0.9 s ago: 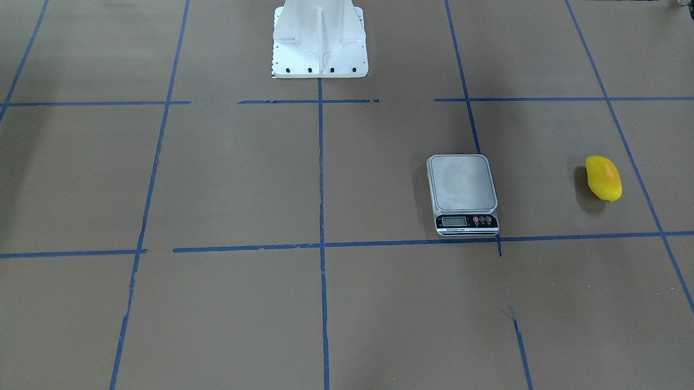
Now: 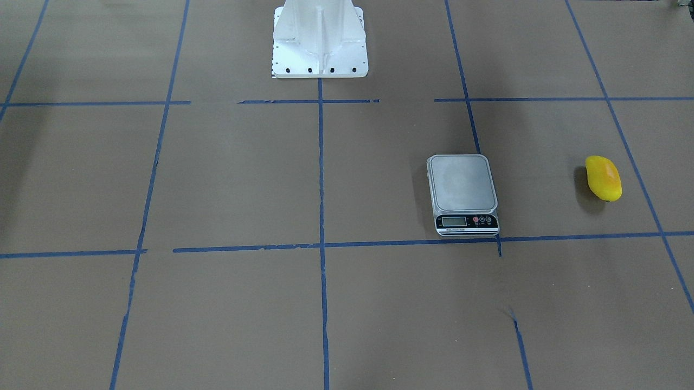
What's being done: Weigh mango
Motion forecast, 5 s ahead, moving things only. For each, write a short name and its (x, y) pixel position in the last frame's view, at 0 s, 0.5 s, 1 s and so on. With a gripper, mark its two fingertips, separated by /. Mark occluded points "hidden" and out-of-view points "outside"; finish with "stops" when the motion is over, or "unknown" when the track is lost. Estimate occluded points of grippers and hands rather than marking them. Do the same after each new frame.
yellow mango: (604, 178) (604, 178) (604, 178) (604, 178) (606, 178) (608, 179) (582, 183) (537, 191) (494, 184) (468, 178) (471, 184)
robot's left gripper: outside (674, 166)/(637, 155) (620, 175)/(585, 169) (623, 176)/(588, 171) (624, 180)/(589, 176) (622, 184)/(589, 180) (611, 186)/(586, 183) (564, 199)/(542, 202) (483, 185)/(462, 189) (477, 178)/(456, 183) (485, 185)/(463, 191)

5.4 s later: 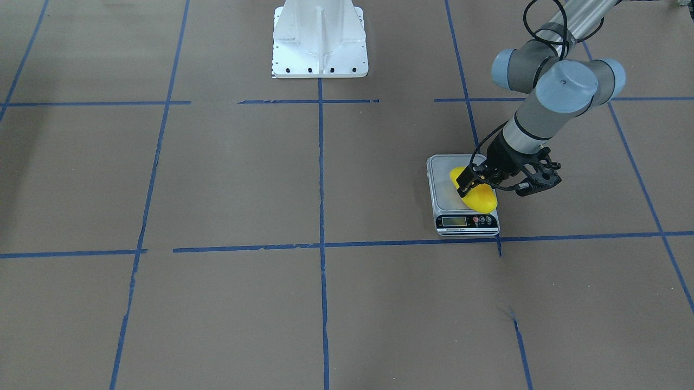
robot's left gripper: (488, 187)/(461, 194) (507, 188)/(474, 194) (621, 199)/(579, 199) outside outside outside outside stops

